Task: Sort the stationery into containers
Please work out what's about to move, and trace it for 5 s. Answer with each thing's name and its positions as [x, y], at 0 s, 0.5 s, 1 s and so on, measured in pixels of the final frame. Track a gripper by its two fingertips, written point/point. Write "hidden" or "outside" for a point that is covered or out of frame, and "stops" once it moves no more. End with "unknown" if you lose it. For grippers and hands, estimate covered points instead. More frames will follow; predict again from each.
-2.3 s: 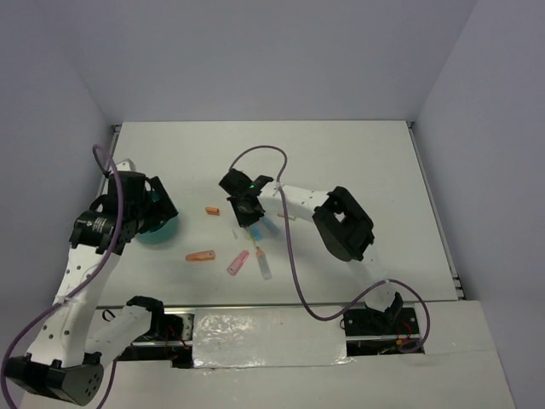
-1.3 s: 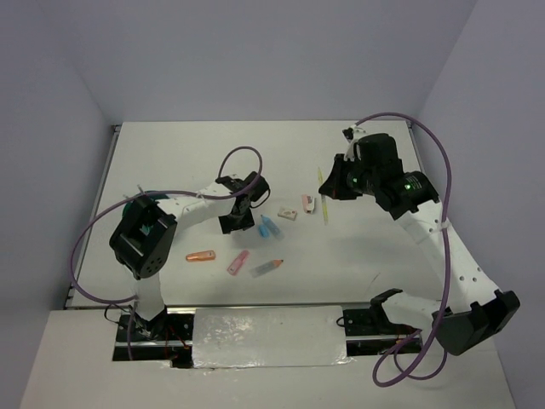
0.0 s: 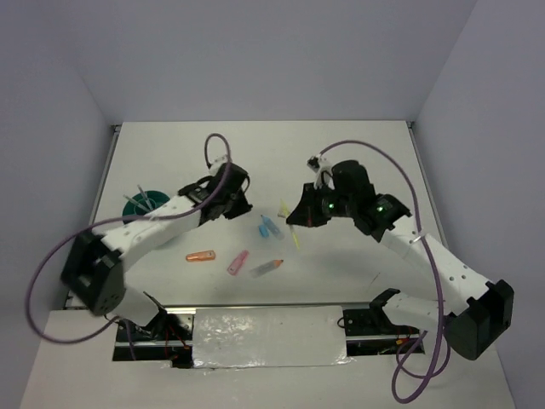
thin yellow pen: [290, 225] [264, 222] [266, 218] [267, 217] [267, 217] [267, 216] [266, 214] [263, 207] [259, 198] [256, 201] [251, 199]
small clear pen cap: hidden [257, 181] [257, 180] [256, 179] [255, 178] [255, 178] [256, 179] [254, 176] [250, 172] [248, 174] [239, 173]
robot's left gripper: [248, 209]/[248, 209] [256, 177]/[256, 177] [257, 179]/[257, 179] [254, 175]/[254, 175] [254, 175]/[254, 175] [255, 176]/[255, 176] [255, 176]/[255, 176] [256, 174]/[256, 174] [252, 172]/[252, 172] [252, 173]/[252, 173] [238, 179]/[238, 179]
robot's right gripper: [289, 220]/[289, 220] [262, 217]/[262, 217] [263, 212]/[263, 212] [265, 212]/[265, 212] [265, 214]/[265, 214] [265, 212]/[265, 212] [264, 210]/[264, 210] [262, 200]/[262, 200] [257, 192]/[257, 192] [255, 191]/[255, 191] [248, 194]/[248, 194]

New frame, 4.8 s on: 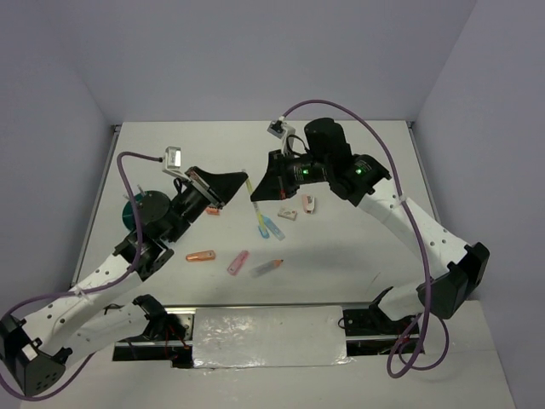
thin yellow pen: [255, 203] [246, 195] hidden hidden hidden hidden hidden hidden hidden hidden hidden
small clear pen cap: [246, 176] [230, 171] hidden hidden hidden hidden hidden hidden hidden hidden hidden
robot's left gripper: [248, 178]/[248, 178] [229, 169]/[230, 169] [184, 172]/[184, 171] [110, 174]/[110, 174] [118, 178]/[119, 177] [109, 200]/[132, 177] [143, 195]/[170, 179] [161, 204]/[189, 192] [166, 209]/[193, 199] [169, 212]/[197, 202] [170, 217]/[197, 208]
robot's right gripper: [252, 193]/[252, 193] [246, 185]/[247, 185] [259, 166]/[272, 157] [269, 186]/[282, 176] [272, 195]/[285, 186] [265, 202]/[282, 192] [274, 222]/[286, 217] [273, 231]/[285, 224] [270, 230]/[280, 225] [257, 232]/[267, 228] [257, 234]/[263, 231]

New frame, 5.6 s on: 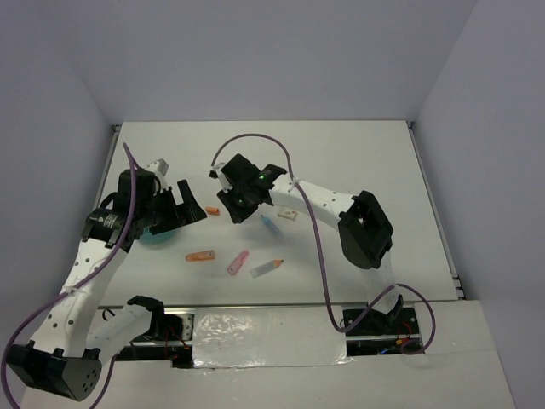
blue highlighter cap: hidden hidden hidden [245, 243] [245, 243] [244, 245] hidden hidden hidden [246, 232] [246, 232]
robot's left gripper: [178, 222]/[205, 214] [177, 227]/[203, 218] [174, 235]/[201, 226] [156, 227]/[184, 214] [160, 235]/[188, 223] [163, 234]/[191, 224] [163, 234]/[191, 225] [165, 231]/[193, 223] stops
robot's right gripper: [235, 222]/[239, 218] [252, 233]/[254, 227] [247, 246]/[254, 227] [231, 222]/[260, 222] [231, 233]/[255, 241] [241, 243]/[258, 250] [241, 239]/[253, 242] [239, 231]/[247, 222] [246, 243]/[253, 222] [230, 216]/[250, 205] [238, 227]/[254, 224]

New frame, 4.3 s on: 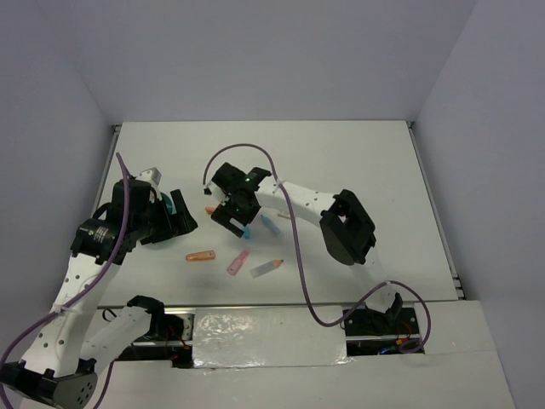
blue highlighter cap: [246, 232] [246, 232] [246, 233] [252, 224] hidden hidden [349, 212] [342, 206] [327, 182] [296, 172] [286, 174]
blue highlighter: [272, 227] [272, 227] [272, 227] [272, 227] [272, 227] [272, 227] [272, 227] [272, 228] [285, 207] [284, 207] [278, 208]
robot's left gripper: [167, 231]/[196, 223] [167, 230]/[196, 222] [167, 230]/[195, 222] [168, 232]/[196, 224] [219, 236]/[246, 229] [265, 227]/[287, 216] [266, 236]/[284, 225] [268, 234]/[274, 231] [281, 211]/[287, 210] [282, 212]/[287, 215] [276, 217]/[281, 220]
robot's right gripper: [239, 235]/[253, 214] [231, 217]/[247, 213] [240, 233]/[255, 231] [240, 230]/[244, 230] [351, 161]/[357, 163] [354, 209]/[359, 211] [345, 207]/[350, 207] [341, 199]/[346, 199] [326, 182]/[331, 182] [294, 166]/[299, 167] [280, 165]/[285, 166]

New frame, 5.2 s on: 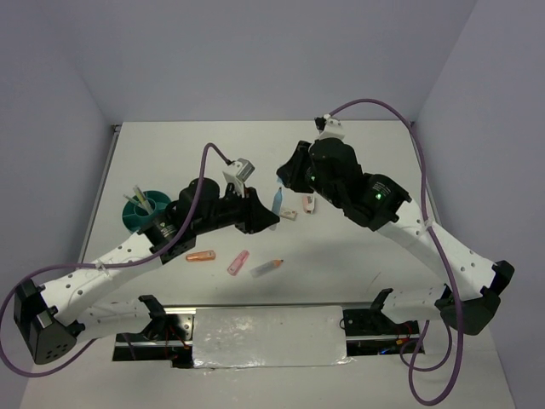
blue highlighter cap: [282, 176] [282, 177] [279, 181] [280, 181] [288, 175] [299, 171] [298, 168] [294, 169] [286, 171] [277, 169] [262, 172]
blue highlighter: [276, 208] [276, 205] [277, 204] [277, 202] [283, 196] [291, 192] [290, 188] [285, 189] [276, 190] [267, 189] [254, 191]
robot's left gripper: [274, 214]/[279, 217] [274, 212]/[279, 214] [275, 209]/[280, 211] [273, 205]/[279, 208] [280, 198]/[285, 202] [288, 194]/[293, 198] [286, 191]/[291, 196] [282, 189]/[286, 194] [273, 191]/[277, 195] [266, 190]/[271, 193] [230, 161]/[253, 174]
robot's right gripper: [280, 170]/[286, 171] [281, 173]/[286, 174] [277, 180]/[282, 180] [278, 181]/[283, 181] [286, 174]/[291, 174] [295, 170]/[300, 171] [293, 169]/[298, 169] [289, 170]/[293, 170] [280, 175]/[285, 175] [273, 175]/[277, 175] [263, 188]/[268, 187]

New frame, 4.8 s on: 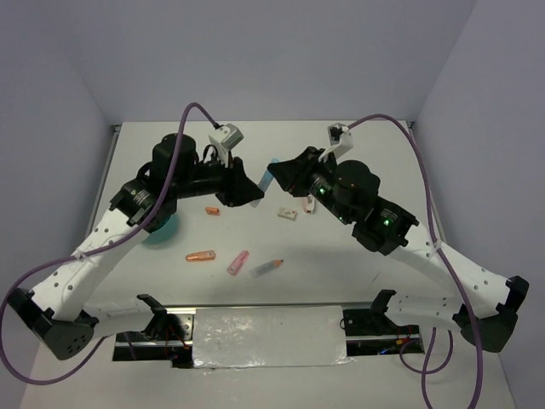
blue highlighter cap: [272, 166] [240, 184] [189, 170] [157, 160] [158, 175] [150, 191] hidden hidden hidden hidden hidden
blue highlighter: [262, 186] [237, 202] [188, 187] [157, 177] [161, 191] [159, 200] hidden hidden hidden hidden hidden
robot's left gripper: [257, 184]/[264, 190] [168, 187]/[198, 178] [132, 211]/[164, 193] [130, 220]/[162, 202] [128, 223]/[160, 205] [124, 225]/[155, 207] [144, 222]/[176, 207] [163, 205]/[194, 192] [179, 207]/[209, 199] [180, 212]/[210, 207] [179, 214]/[209, 212]
robot's right gripper: [270, 169]/[274, 169] [243, 187]/[247, 187] [178, 168]/[181, 167] [154, 160]/[158, 159] [155, 174]/[159, 173] [155, 193]/[168, 185] [209, 106]/[238, 107] [275, 230]/[302, 237] [262, 254]/[280, 262] [250, 263]/[265, 272] [255, 271]/[267, 280]

